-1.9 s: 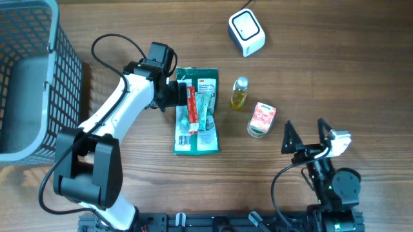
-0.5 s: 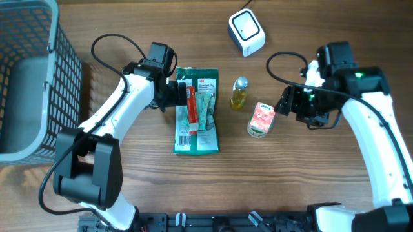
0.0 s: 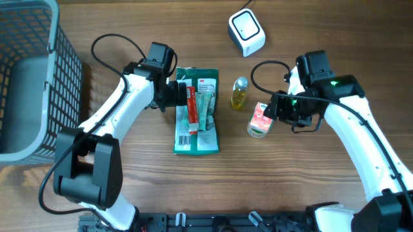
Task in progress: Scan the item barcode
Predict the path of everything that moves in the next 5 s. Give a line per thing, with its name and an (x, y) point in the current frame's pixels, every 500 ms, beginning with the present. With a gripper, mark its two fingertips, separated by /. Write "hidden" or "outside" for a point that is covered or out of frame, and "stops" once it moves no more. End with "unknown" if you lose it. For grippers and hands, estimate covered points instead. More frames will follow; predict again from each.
pink tissue pack: (262, 117) (261, 117) (261, 117) (250, 113) (225, 121) (230, 125) (235, 128) stops
white jar with green lid: (259, 126) (259, 126) (259, 126) (259, 126) hidden hidden hidden (259, 126) (261, 126) (266, 126) (273, 127)
robot's right gripper: (265, 113)/(279, 118) (265, 116)/(276, 120) (267, 119)/(273, 122) (256, 114)/(256, 114) (231, 121)/(231, 121) (225, 126)/(229, 126) (229, 123)/(258, 123) (242, 121)/(275, 125) (246, 123)/(278, 128) (262, 122)/(295, 126) (256, 117)/(287, 125)

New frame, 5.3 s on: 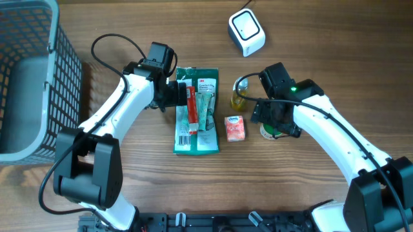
robot's right gripper: (259, 119)/(287, 128) (263, 122)/(284, 127) (262, 123)/(285, 130) (261, 125)/(281, 124) (255, 123)/(285, 128) (261, 119)/(280, 122) (254, 117)/(285, 117) (253, 112)/(283, 115) (258, 118)/(284, 122) (266, 122)/(293, 129) (266, 120)/(290, 128)

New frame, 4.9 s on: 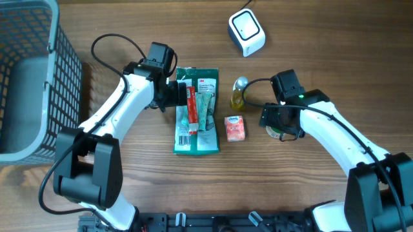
robot's right gripper: (266, 120)/(290, 128) (265, 122)/(289, 129) (269, 126)/(289, 133) (268, 122)/(290, 131) (270, 124)/(289, 132) (268, 122)/(291, 131) (267, 122)/(291, 131) (268, 123)/(290, 131) (267, 124)/(292, 130) (270, 126)/(293, 131) (270, 128)/(294, 133)

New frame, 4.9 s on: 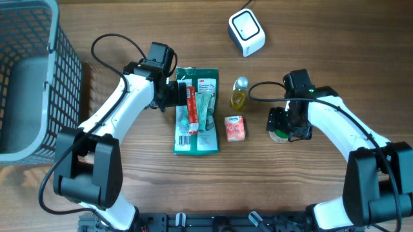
white jar with green lid: (281, 130) (282, 131) (282, 131) (283, 131) (281, 131) (279, 130) (276, 130) (253, 140) (242, 142) (242, 142) (260, 128)
robot's right gripper: (270, 128)/(294, 133) (272, 127)/(296, 132) (272, 127)/(296, 131) (272, 127)/(294, 132) (272, 130)/(294, 134) (270, 128)/(289, 133) (265, 126)/(284, 133) (241, 133)/(255, 148) (230, 134)/(242, 152) (230, 134)/(243, 152) (249, 122)/(267, 131)

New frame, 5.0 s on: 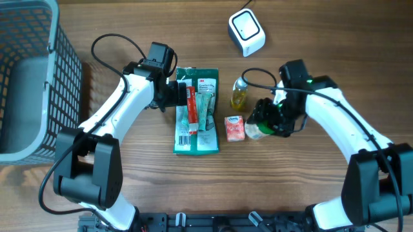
white jar with green lid: (260, 128) (287, 57) (269, 26) (255, 5) (268, 25) (313, 81) (329, 108) (329, 111) (330, 110) hidden hidden
robot's right gripper: (249, 122)/(267, 131) (277, 53)/(299, 58) (257, 12)/(277, 10) (245, 7)/(261, 7) (244, 13)/(259, 15) (313, 80)/(331, 90) (319, 103)/(336, 116) (337, 66)/(364, 85) (276, 75)/(299, 84) (246, 105)/(262, 105) (233, 127)/(246, 126)

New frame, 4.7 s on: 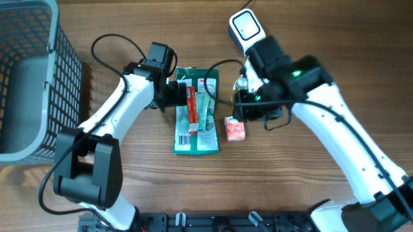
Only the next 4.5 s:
pink tissue pack: (235, 128) (235, 128) (235, 128) (235, 128) (237, 129) (246, 131) (255, 134) (262, 135) (267, 136) (267, 136)
robot's right gripper: (235, 116)/(249, 115) (233, 127)/(245, 127) (236, 125)/(241, 125) (238, 128)/(243, 128) (238, 130)/(246, 129) (239, 131)/(247, 130) (249, 137)/(249, 137) (266, 134)/(280, 135) (258, 135)/(268, 135) (254, 135)/(265, 135)

